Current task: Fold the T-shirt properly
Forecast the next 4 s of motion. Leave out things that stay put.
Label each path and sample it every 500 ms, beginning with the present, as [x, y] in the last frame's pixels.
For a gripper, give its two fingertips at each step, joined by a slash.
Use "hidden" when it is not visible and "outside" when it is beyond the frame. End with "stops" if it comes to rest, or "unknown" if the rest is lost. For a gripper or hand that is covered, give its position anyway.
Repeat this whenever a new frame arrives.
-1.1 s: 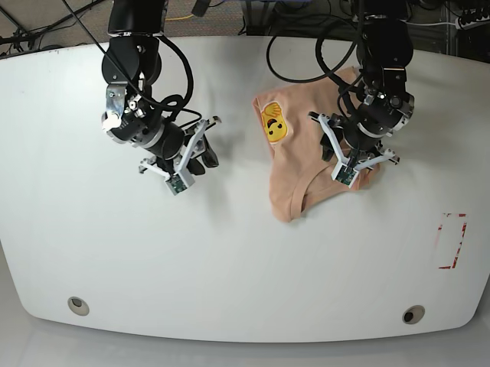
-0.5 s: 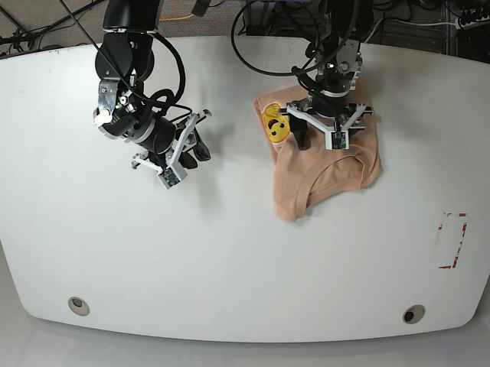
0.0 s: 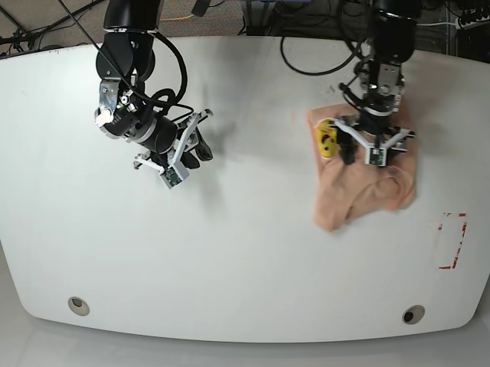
peach T-shirt with yellow emoji print: [364, 163] [452, 156] [461, 146] [469, 135] [476, 127] stops
robot's left gripper: [383, 162]/[355, 159] [475, 165]/[452, 154] outside/[482, 125] [480, 191]/[452, 185] [414, 163]/[383, 158] [375, 60]/[343, 53] outside outside outside
robot's right gripper: [208, 161]/[197, 167] [207, 157]/[197, 163] [206, 164]/[195, 170] [196, 173]/[185, 180] [145, 160]/[134, 164] [133, 72]/[122, 75] outside outside [174, 3]/[165, 4]

